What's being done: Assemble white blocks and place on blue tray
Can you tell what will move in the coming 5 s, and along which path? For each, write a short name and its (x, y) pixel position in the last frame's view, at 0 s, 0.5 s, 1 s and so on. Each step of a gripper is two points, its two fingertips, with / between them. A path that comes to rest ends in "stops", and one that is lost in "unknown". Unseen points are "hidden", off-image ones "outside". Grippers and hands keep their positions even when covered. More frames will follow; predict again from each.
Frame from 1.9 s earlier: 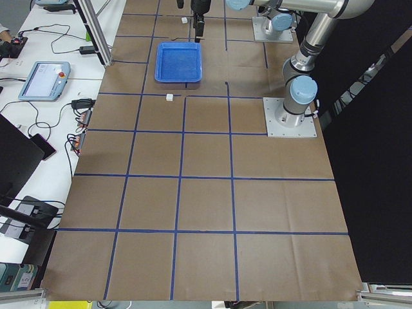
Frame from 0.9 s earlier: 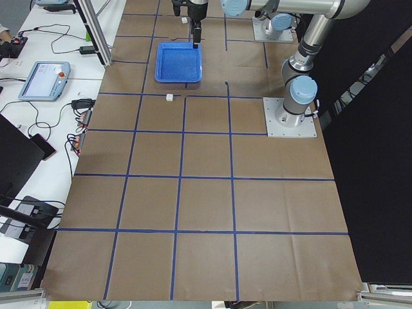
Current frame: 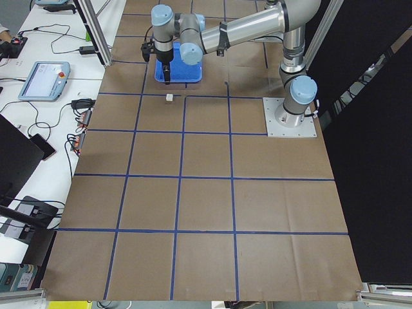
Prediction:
small white block: (169, 97) (169, 97) (169, 97) (169, 96) (169, 94) (173, 84) (177, 74) (181, 64) (183, 63) stops
robot's left gripper: (166, 86)/(165, 73) (162, 99)/(161, 87) (167, 101)/(168, 89) (169, 101)/(170, 93) (168, 97)/(169, 92) (169, 76)/(173, 72) (175, 63)/(181, 62) (179, 62)/(184, 62) (181, 64)/(186, 64) (175, 58)/(188, 59) (178, 47)/(194, 46)
robot's right gripper: outside/(176, 0) (188, 10)/(176, 11) (190, 15)/(178, 17) (189, 17)/(177, 19) (189, 18)/(178, 20) (188, 19)/(180, 20) (186, 19)/(181, 20) (184, 14)/(180, 14) (186, 9)/(181, 9) (191, 13)/(186, 13) (191, 18)/(186, 17)

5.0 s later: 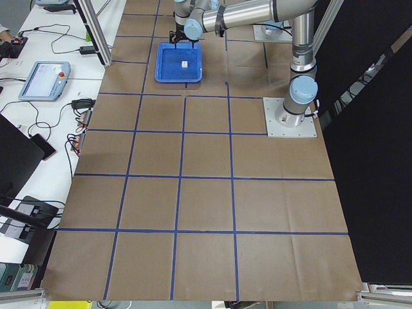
small white block: hidden hidden (183, 50) (183, 57) (184, 59) stops
robot's left gripper: (177, 48)/(193, 47) (191, 42)/(208, 36) (198, 42)/(211, 32) (203, 48)/(208, 35) (203, 47)/(202, 34) stops
robot's right gripper: (191, 18)/(186, 17) (188, 32)/(183, 31) (187, 49)/(181, 49) (187, 57)/(182, 57) (188, 60)/(183, 59) (188, 60)/(183, 60) (188, 60)/(183, 60) (188, 60)/(183, 60) (189, 60)/(183, 60) (189, 60)/(183, 60) (192, 58)/(179, 57)

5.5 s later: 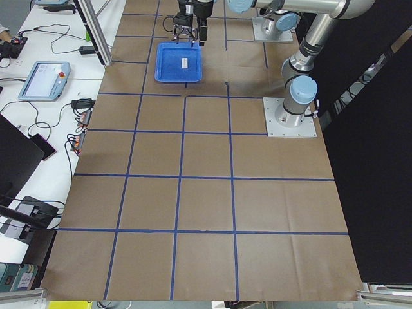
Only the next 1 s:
robot's right gripper: (192, 48)/(179, 45) (189, 27)/(179, 21) (194, 5)/outside

